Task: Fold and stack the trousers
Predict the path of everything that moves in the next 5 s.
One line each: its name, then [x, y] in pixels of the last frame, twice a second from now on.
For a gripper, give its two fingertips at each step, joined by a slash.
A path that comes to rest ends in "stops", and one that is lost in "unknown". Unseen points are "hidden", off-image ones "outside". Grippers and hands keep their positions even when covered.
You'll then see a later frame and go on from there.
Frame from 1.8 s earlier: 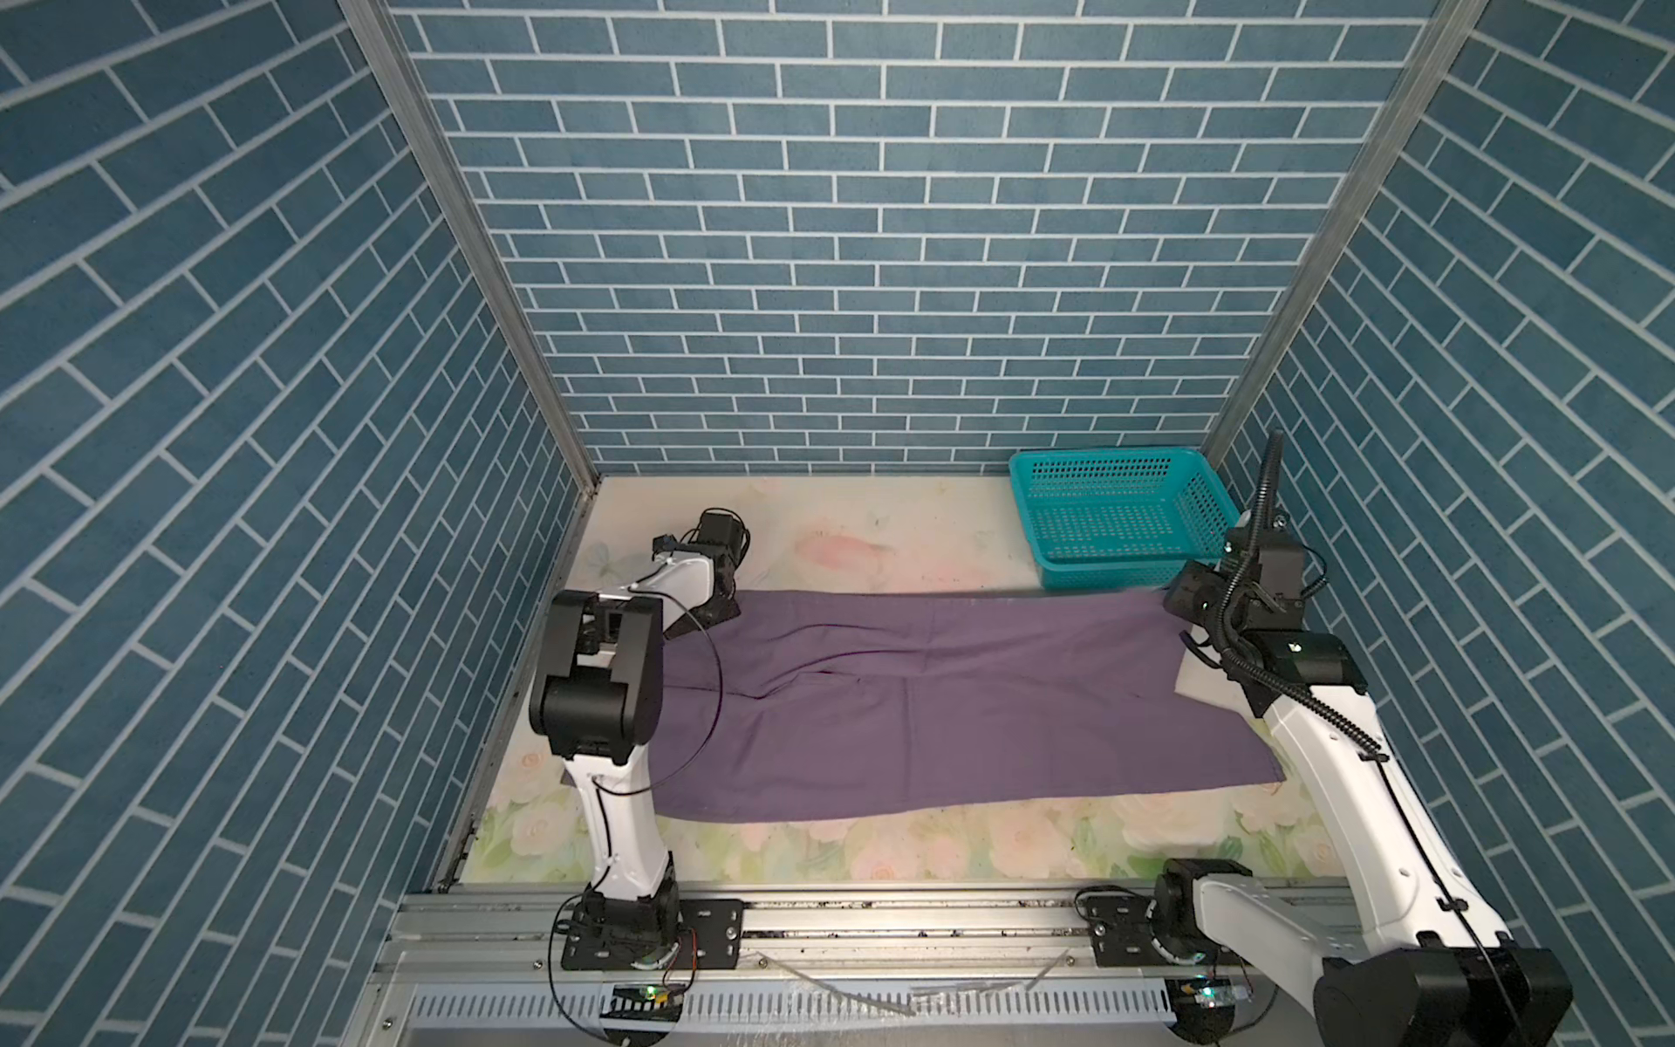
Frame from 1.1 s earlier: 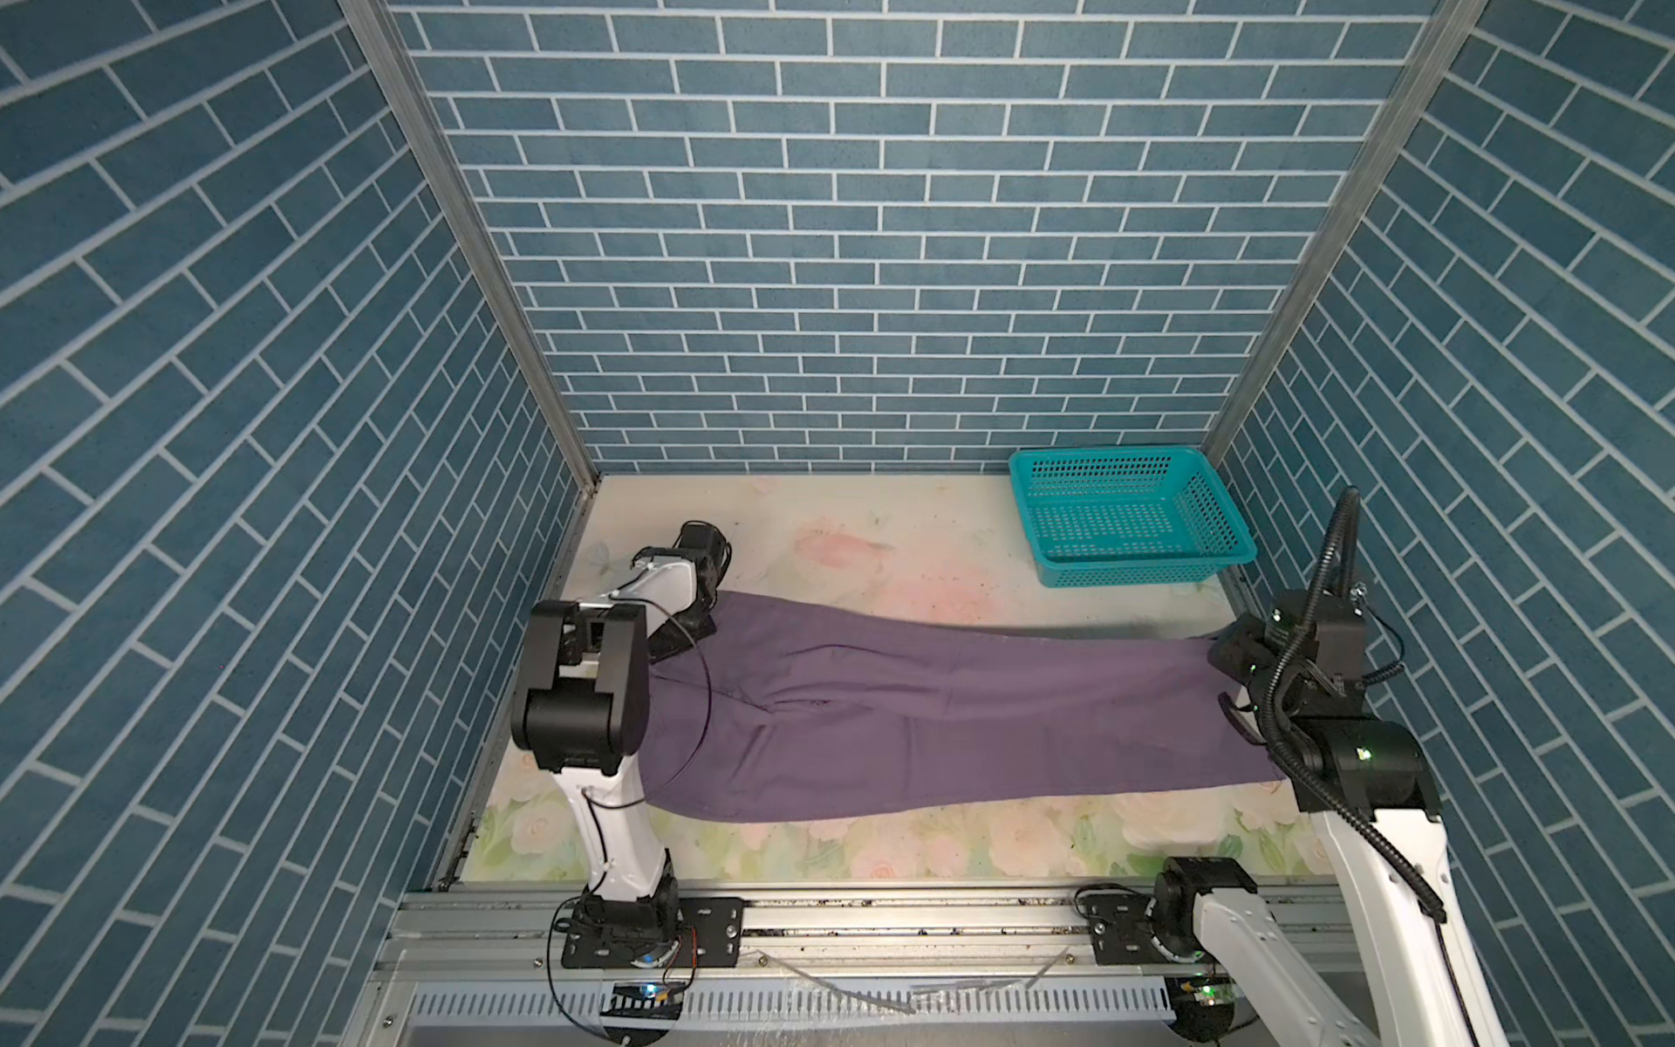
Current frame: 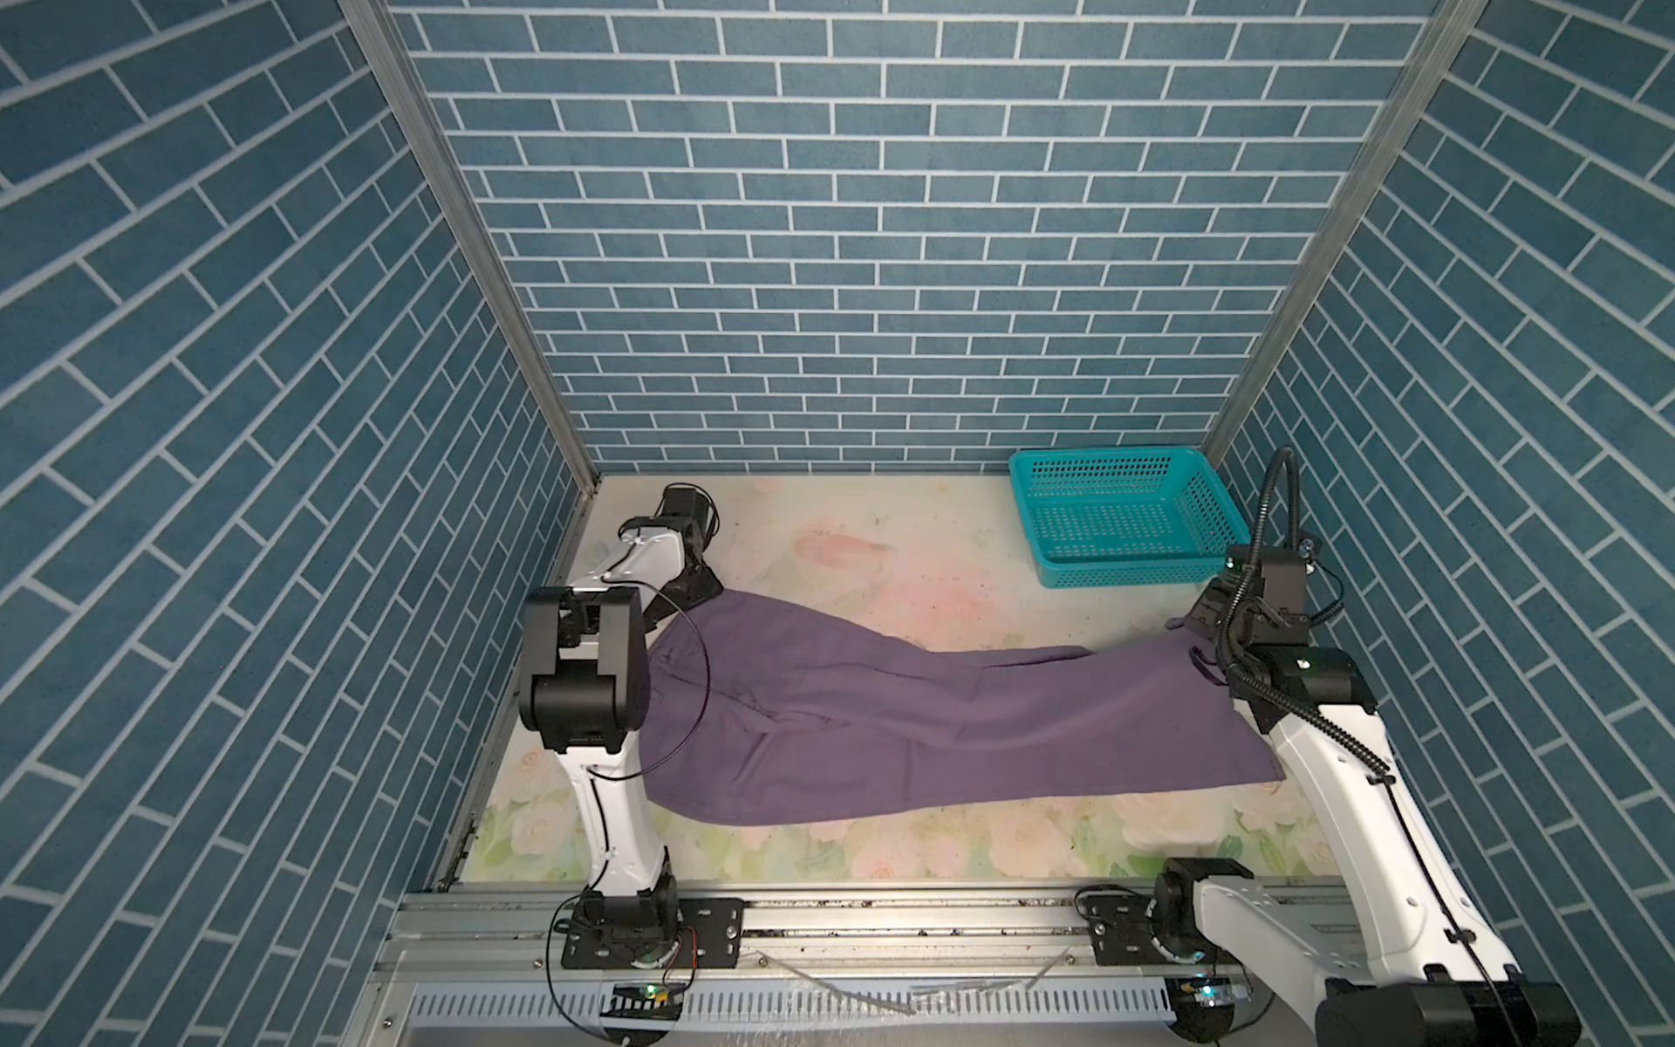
purple trousers: [911, 720] [915, 718] [913, 709] [909, 697] [906, 686] stops
robot's left gripper: [648, 622]/[695, 597] [685, 605]/[717, 589] [671, 594]/[675, 593] [607, 574]/[613, 570] [595, 606]/[632, 576] [632, 688]/[670, 660] [633, 695]/[667, 671] stops
robot's right gripper: [1240, 604]/[1241, 604] [1241, 600]/[1242, 601] [1227, 598]/[1228, 599] [1160, 546]/[1160, 546] [1143, 544]/[1178, 557] [1223, 661]/[1224, 661] [1198, 652]/[1220, 668] [1193, 641]/[1210, 653] [1234, 643]/[1236, 644] [1259, 656]/[1284, 675] [1226, 712]/[1256, 739]

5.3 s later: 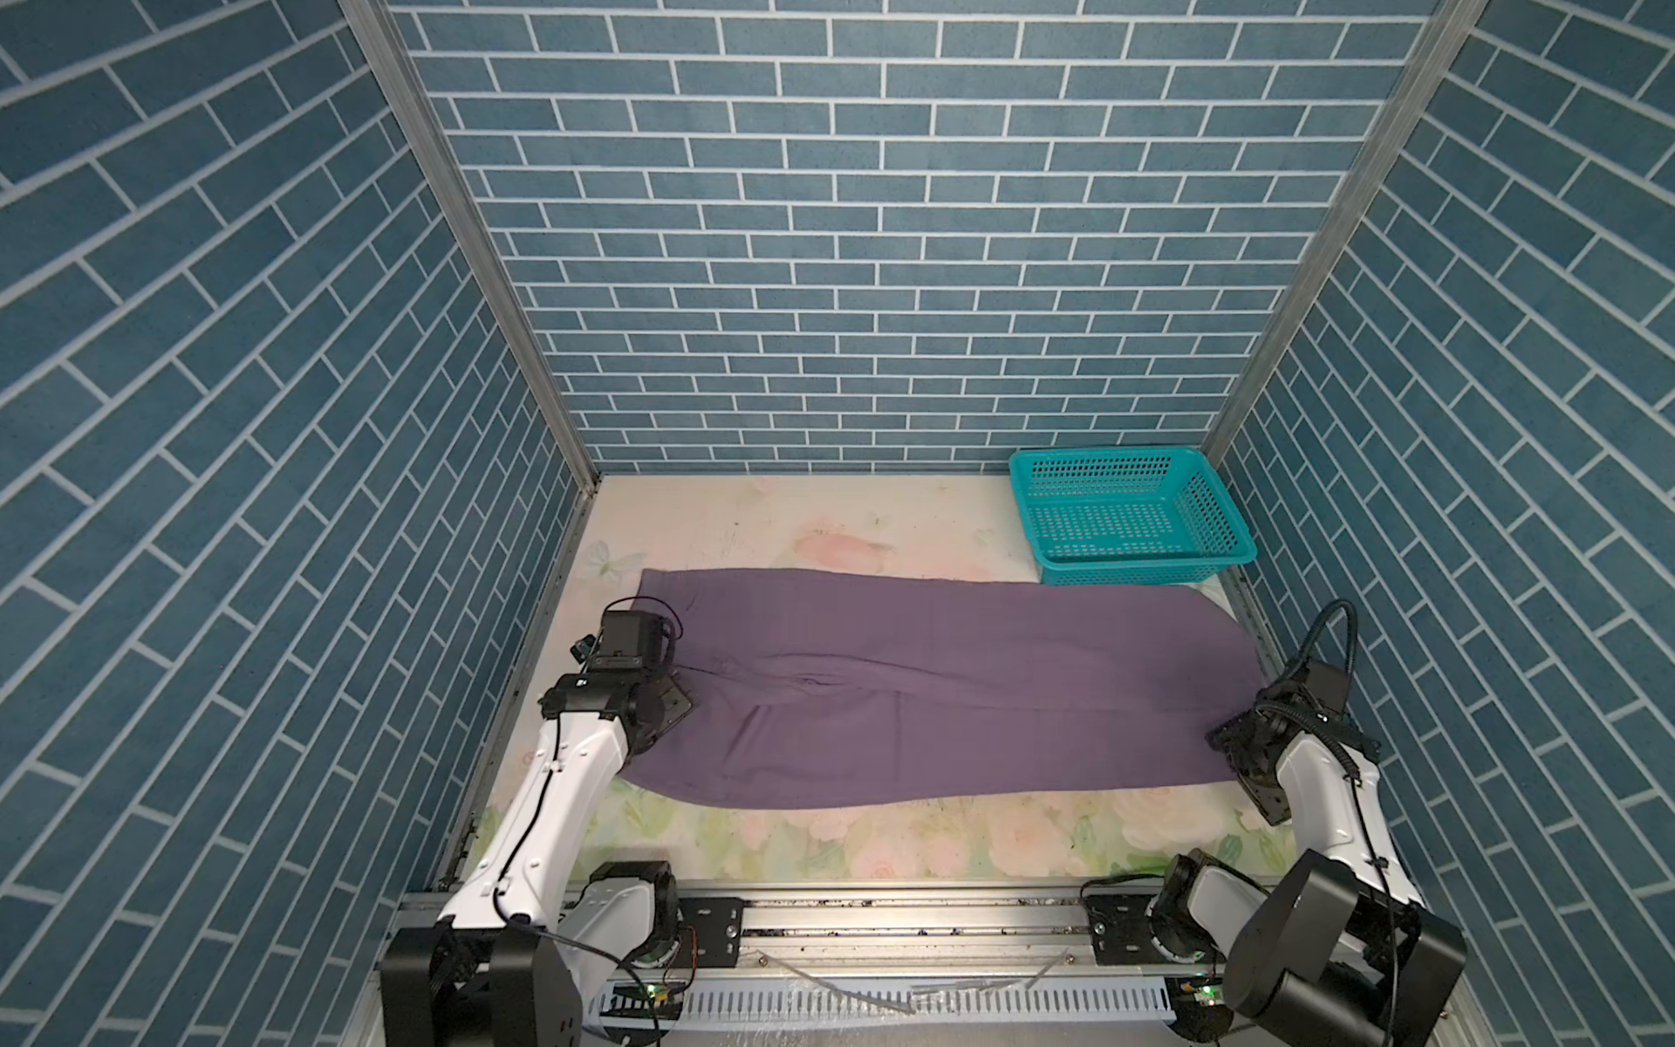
purple trousers: [919, 686] [919, 686] [910, 681] [903, 675] [903, 675] [903, 675] [905, 675] [935, 654] [961, 653] [935, 706] [945, 687]
robot's left gripper: [628, 742]/[678, 701] [626, 782]/[679, 731] [618, 792]/[664, 742] [627, 821]/[660, 787] [629, 729]/[629, 729] [601, 774]/[641, 730] [618, 787]/[658, 744] [631, 727]/[633, 725] [578, 661]/[580, 659] [596, 744]/[598, 741] [576, 748]/[578, 745]
robot's right gripper: [1226, 750]/[1264, 801] [1229, 753]/[1258, 798] [1245, 742]/[1245, 743] [1318, 671]/[1319, 672] [1326, 666]/[1327, 667] [1347, 641]/[1347, 641] [1350, 641]/[1351, 642] [1361, 632]/[1362, 633] [1385, 605]/[1385, 605] [1323, 753]/[1323, 754] [1372, 727]/[1372, 727]

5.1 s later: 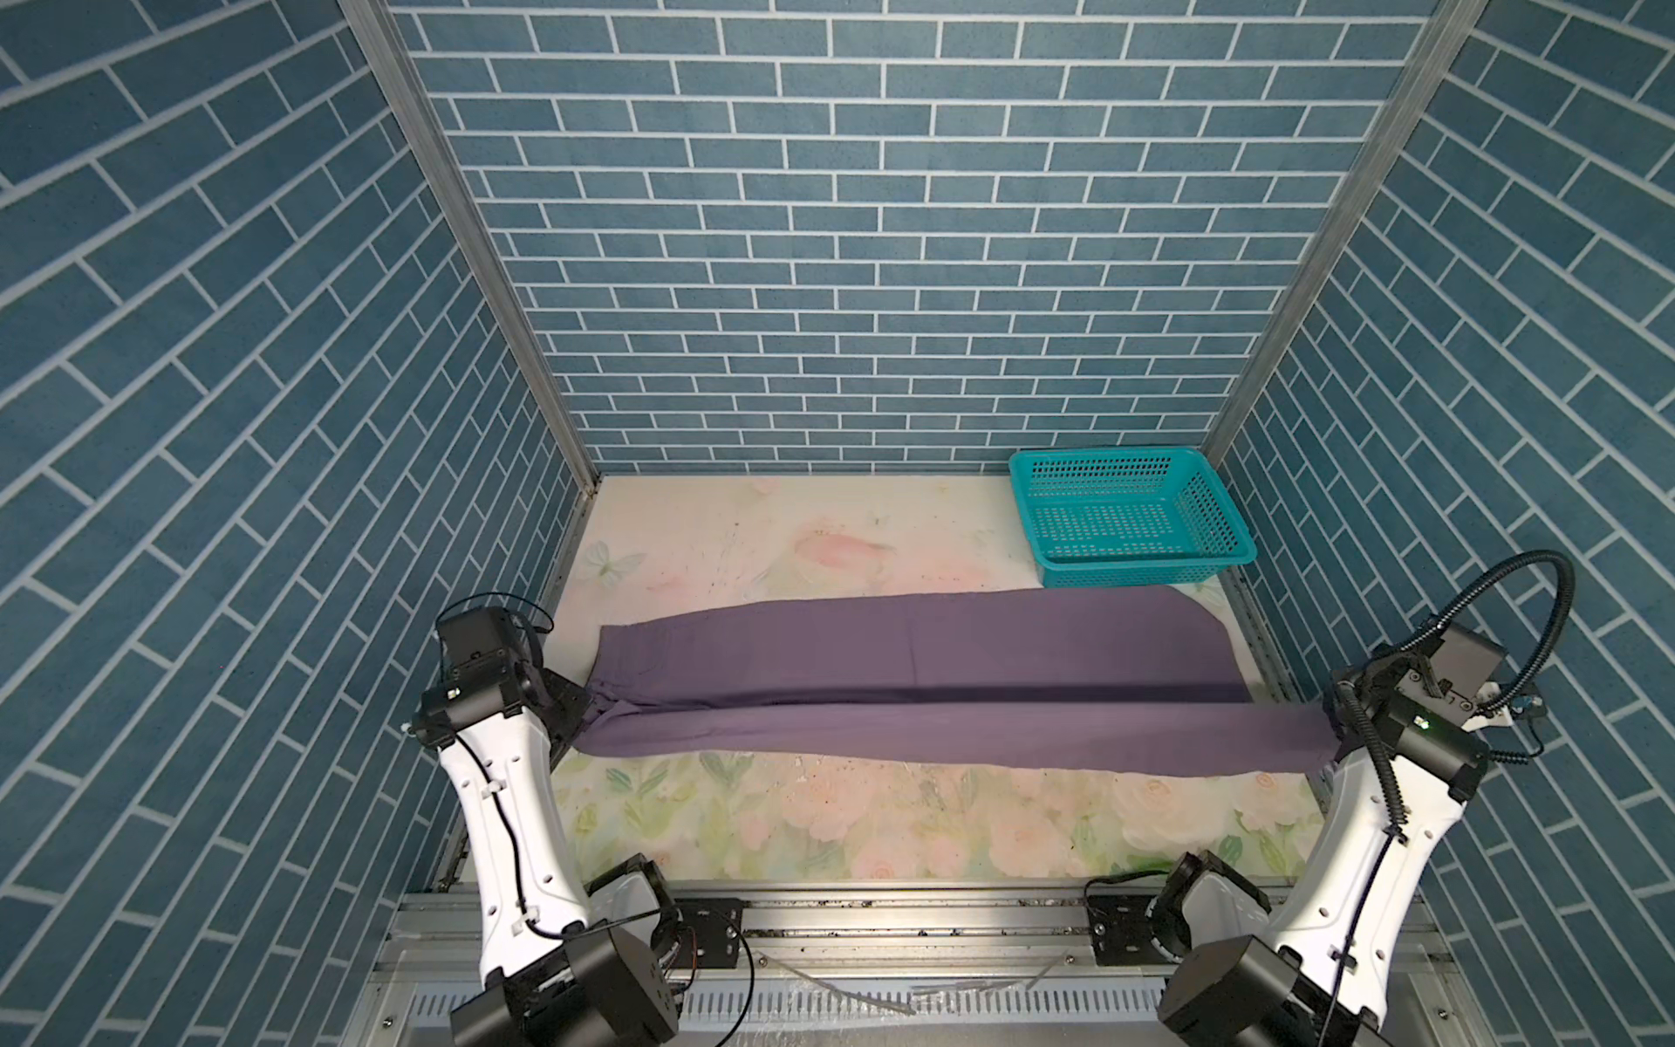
purple trousers: [947, 683] [947, 698] [926, 694] [900, 694] [885, 692] [878, 690] [872, 688] stops
robot's left gripper: [562, 733]/[564, 730] [498, 724]/[500, 721] [514, 712]/[516, 709] [535, 707]/[537, 704] [546, 695]/[547, 692] [552, 695]/[553, 693] [570, 686]/[575, 681] [552, 628]/[576, 603] [633, 614]/[662, 592] [804, 636]/[836, 630] [865, 650]/[896, 649]
robot's right gripper: [1381, 707]/[1381, 708] [1362, 693]/[1362, 694] [1335, 676]/[1336, 677] [1278, 649]/[1279, 650] [1253, 607]/[1253, 607] [1214, 607]/[1214, 608] [1189, 606]/[1189, 607] [1191, 567]/[1206, 588] [1197, 600]/[1218, 626] [1171, 662]/[1206, 697] [1182, 668]/[1183, 669]

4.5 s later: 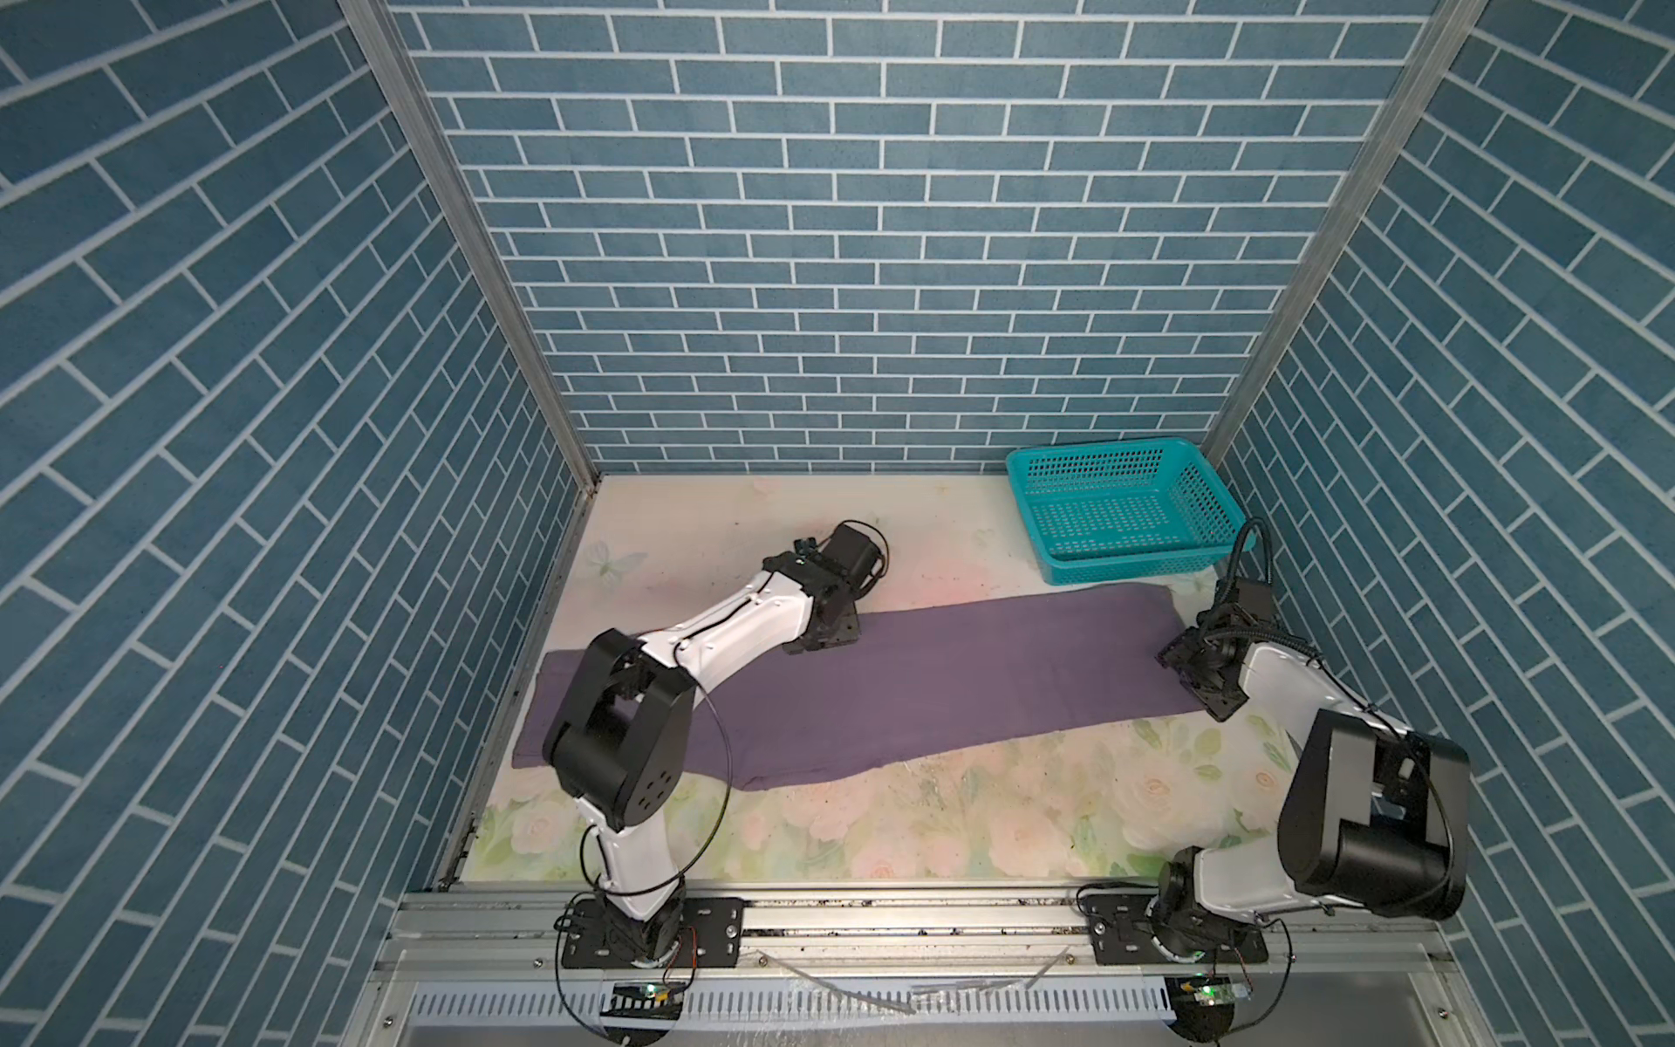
robot's left gripper: [804, 636]/[836, 630] [865, 650]/[896, 649] [874, 647]/[905, 647] [873, 657]/[903, 657] [873, 665]/[902, 665] [859, 638]/[895, 637] [832, 637]/[869, 634] [835, 644]/[871, 641] [838, 649]/[874, 646] [859, 639]/[894, 638] [867, 647]/[903, 645]
robot's right gripper: [1171, 662]/[1206, 697] [1182, 668]/[1183, 669] [1167, 609]/[1171, 611] [1046, 648]/[1050, 648] [1081, 647]/[1085, 647] [1229, 686]/[1262, 719] [1206, 699]/[1235, 739] [1208, 707]/[1237, 753] [1224, 708]/[1226, 711] [1217, 646]/[1220, 649] [1148, 628]/[1152, 630]

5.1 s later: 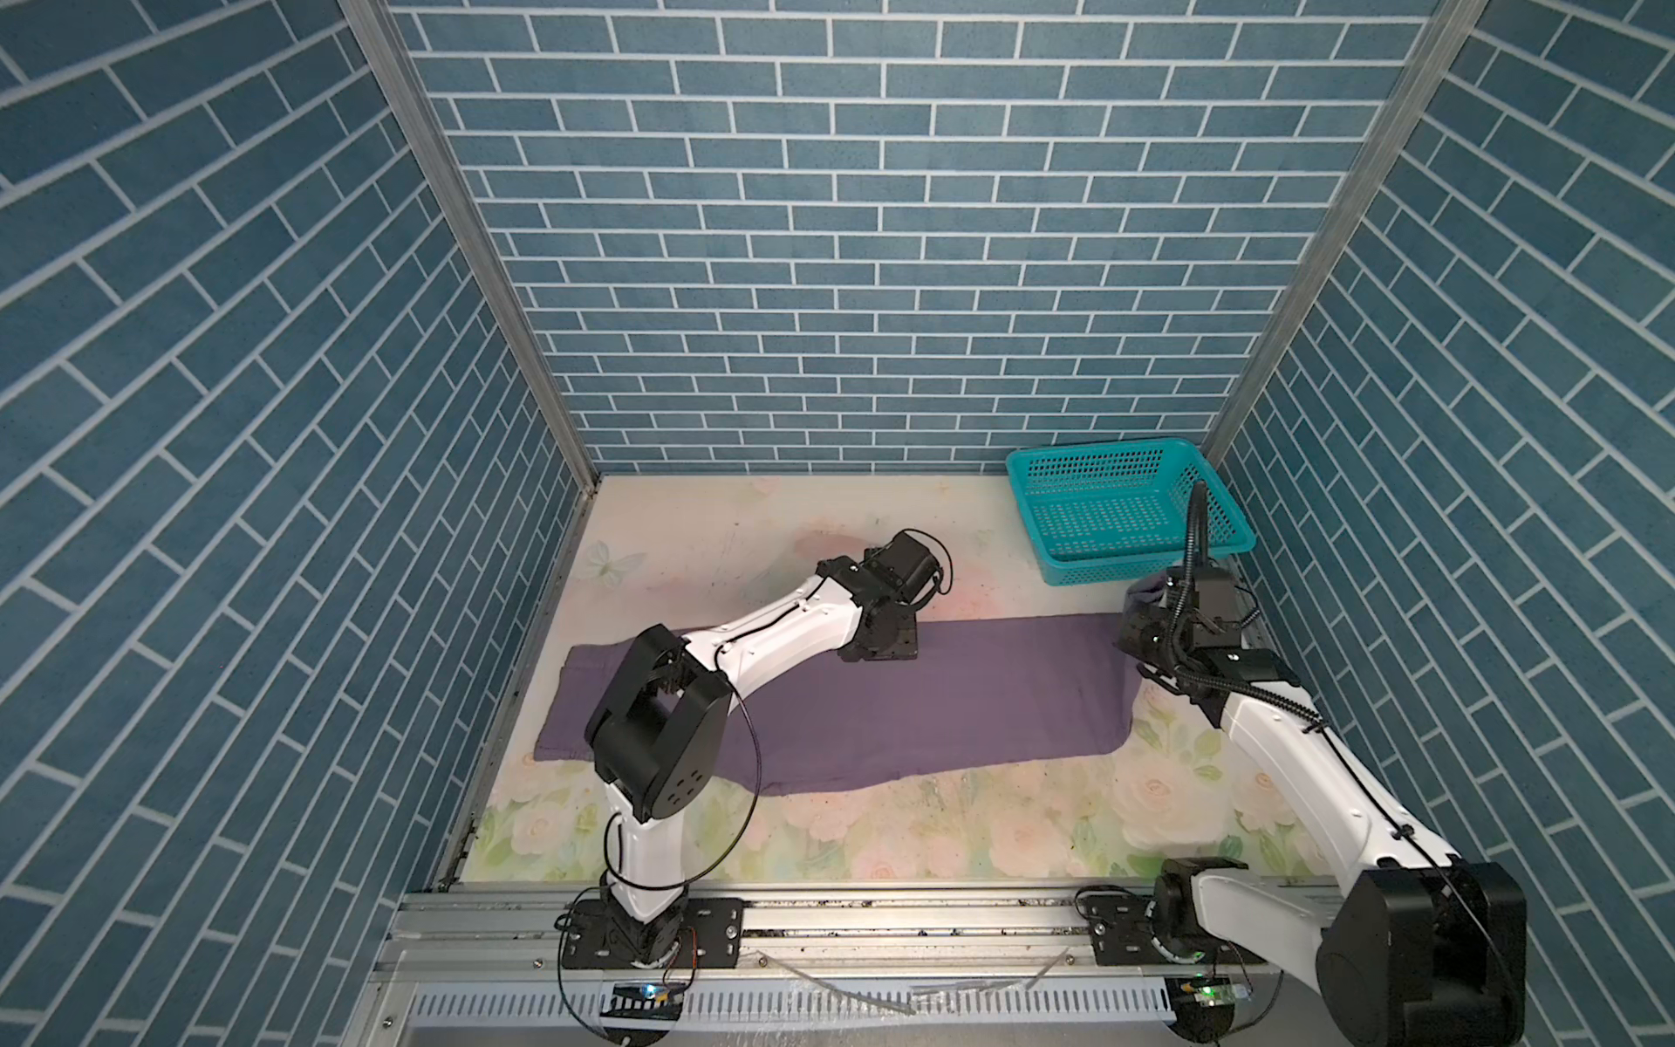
purple trousers: [848, 699] [824, 701] [811, 701] stops
robot's left gripper: [868, 647]/[903, 645] [856, 658]/[891, 656] [819, 673]/[854, 669] [808, 678]/[843, 671] [805, 677]/[842, 670] [796, 676]/[840, 669] [807, 691]/[851, 684] [804, 673]/[835, 665] [707, 664]/[740, 642] stops
robot's right gripper: [1130, 623]/[1134, 625] [1028, 615]/[1033, 616] [934, 644]/[938, 644] [901, 659]/[904, 658] [878, 693]/[882, 692] [848, 722]/[877, 707] [963, 660]/[981, 659] [943, 696]/[950, 696] [854, 675]/[874, 671] [864, 675]/[864, 675] [855, 661]/[856, 661]

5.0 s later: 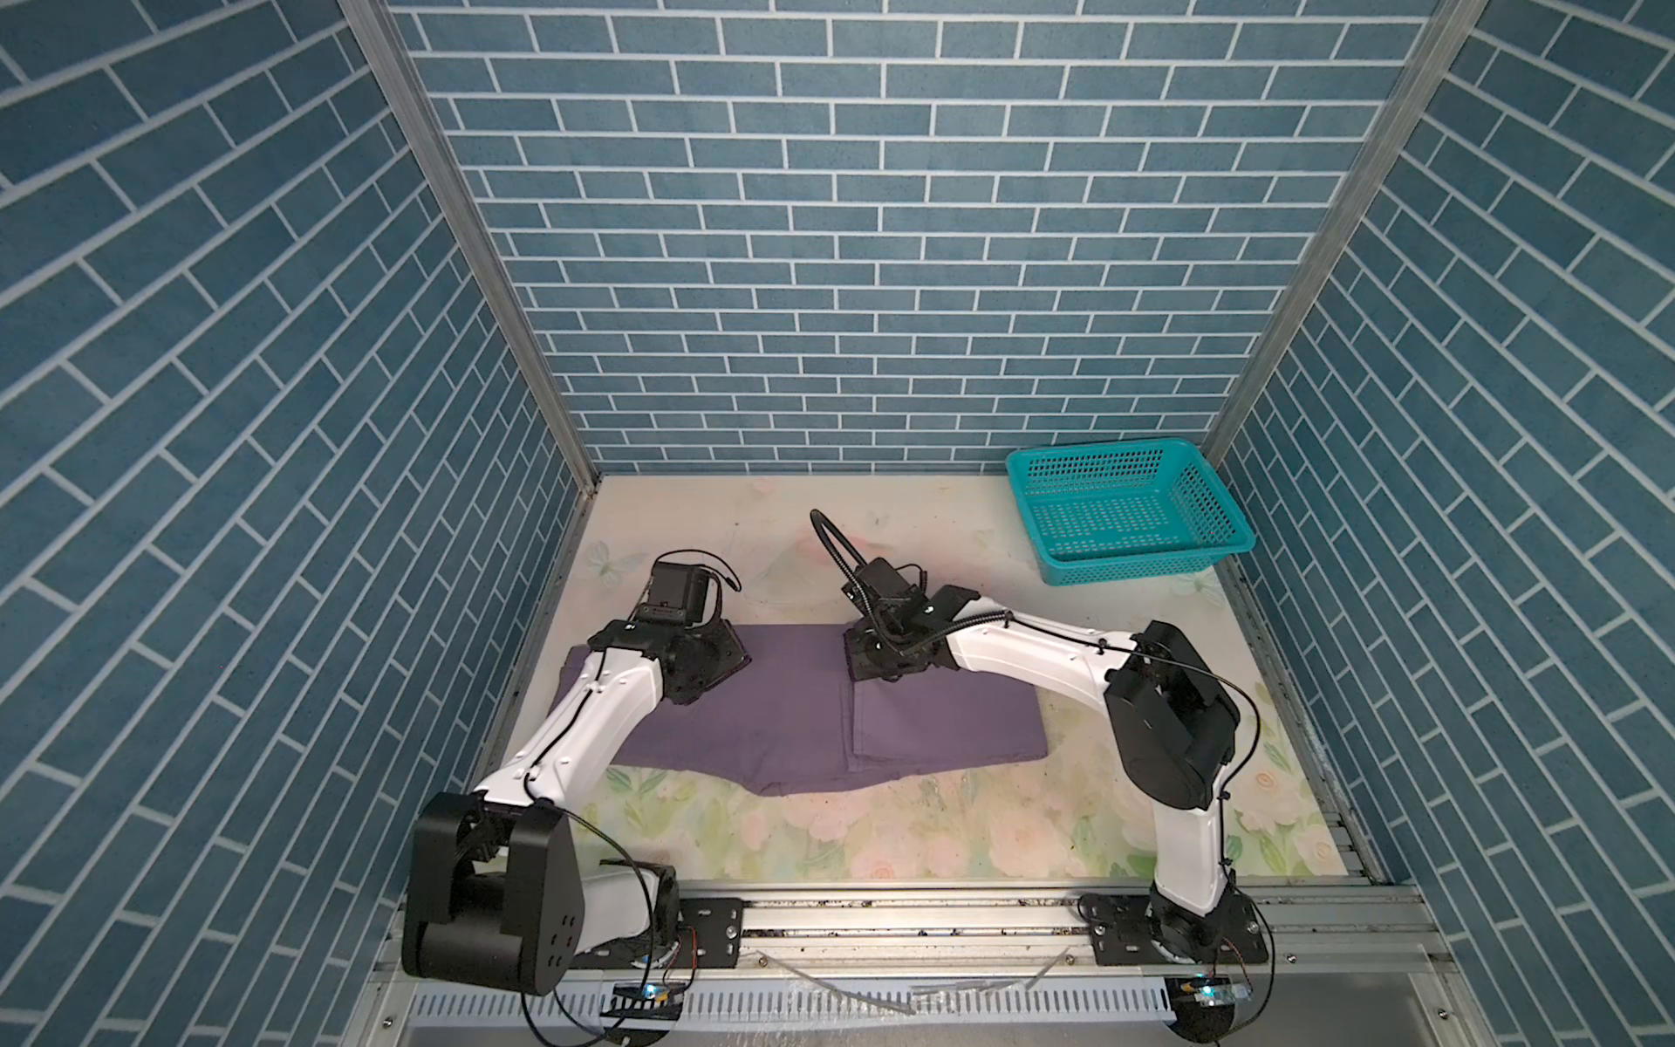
robot's left gripper: [710, 676]/[743, 654] [709, 680]/[750, 652] [795, 696]/[836, 680] [852, 712]/[879, 705] [861, 701]/[881, 696] [824, 713]/[856, 704] [850, 734]/[871, 733] [863, 760]/[875, 760] [868, 762]/[871, 762] [846, 733]/[869, 733] [859, 745]/[860, 745]
robot's right gripper: [855, 661]/[856, 661] [831, 686]/[853, 680] [973, 642]/[976, 642] [1036, 712]/[1057, 720] [1021, 711]/[1051, 723] stops

